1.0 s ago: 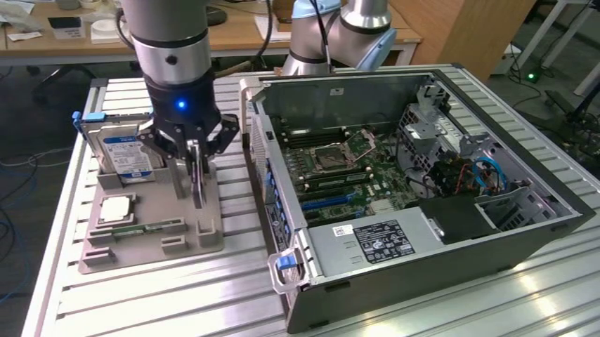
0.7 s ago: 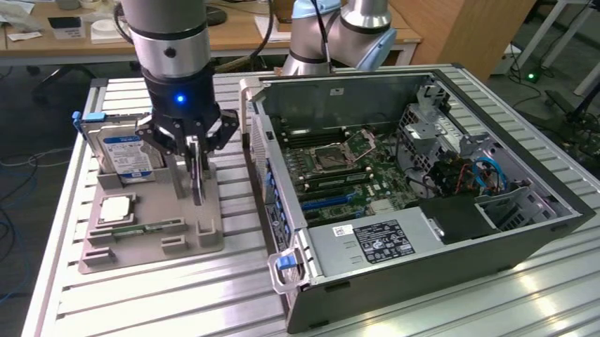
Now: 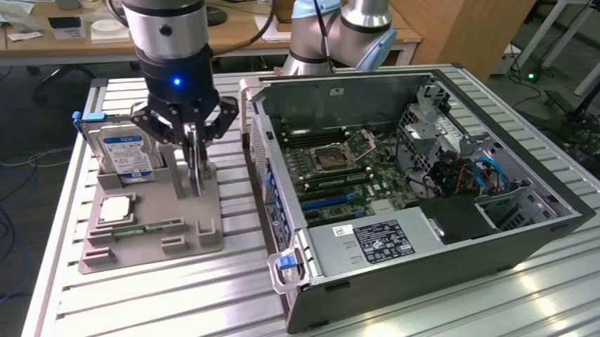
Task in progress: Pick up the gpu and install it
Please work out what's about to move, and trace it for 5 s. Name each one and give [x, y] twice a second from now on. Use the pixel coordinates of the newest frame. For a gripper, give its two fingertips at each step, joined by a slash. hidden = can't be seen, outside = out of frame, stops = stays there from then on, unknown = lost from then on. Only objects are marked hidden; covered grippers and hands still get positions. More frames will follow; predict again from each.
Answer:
black graphics card: [194, 159] [193, 150] [191, 141] [189, 131] [187, 121] [186, 112] [184, 104] [183, 99] [190, 98] [202, 97] [216, 95]
gripper: [203, 157]/[190, 158] [202, 149]/[188, 151] [200, 140]/[186, 142] [199, 131]/[185, 132] [197, 123]/[183, 124] [196, 115]/[181, 116] [195, 107]/[179, 108] [194, 103]/[179, 104] [197, 103]/[181, 103] [208, 102]/[193, 102] [221, 101]/[206, 101]

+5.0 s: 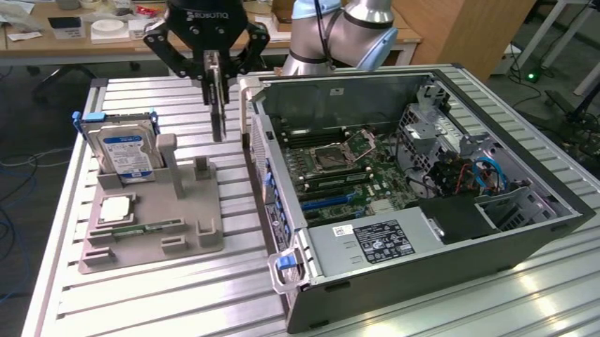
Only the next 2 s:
black graphics card: [216, 95] [231, 95] [243, 94] [252, 93] [260, 93]
gripper: [221, 101]/[206, 101] [234, 100]/[219, 101] [246, 99]/[232, 100] [255, 98]/[241, 99] [262, 98]/[248, 99]

